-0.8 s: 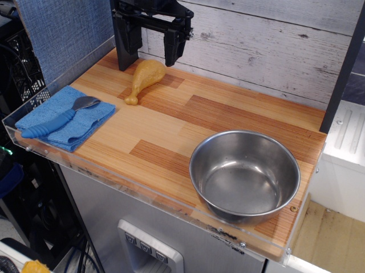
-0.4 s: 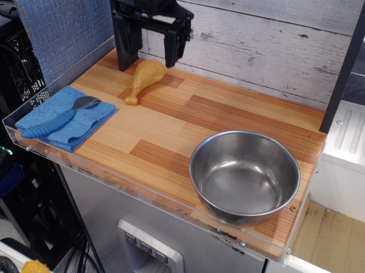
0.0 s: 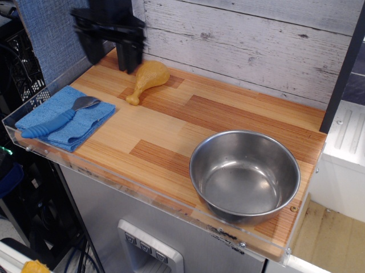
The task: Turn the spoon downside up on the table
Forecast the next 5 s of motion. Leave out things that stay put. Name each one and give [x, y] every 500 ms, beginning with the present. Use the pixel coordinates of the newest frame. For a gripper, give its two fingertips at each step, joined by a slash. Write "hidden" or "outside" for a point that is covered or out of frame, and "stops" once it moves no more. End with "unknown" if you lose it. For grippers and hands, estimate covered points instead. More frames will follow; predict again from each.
black robot gripper: [95, 63]/[131, 73] [60, 75]/[94, 87] [51, 89]/[84, 102] [46, 99]/[78, 113] [40, 111]/[72, 125] [36, 123]/[68, 136] [36, 123]/[68, 136] [36, 123]/[67, 136] [32, 123]/[62, 135] [26, 122]/[57, 133] [21, 118]/[52, 129]

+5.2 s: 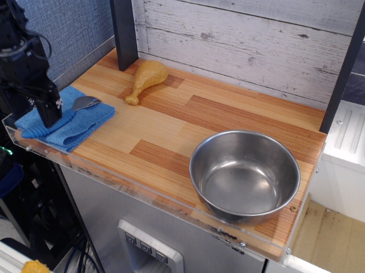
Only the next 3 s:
blue-handled spoon: [59, 119] [59, 119] [58, 115] [59, 113] [75, 121] stops
black robot gripper: [19, 115]/[50, 127] [13, 122]/[43, 133] [15, 125]/[40, 135] [20, 114]/[34, 120] [29, 60]/[36, 64] [106, 73]/[114, 74] [86, 85]/[93, 87]

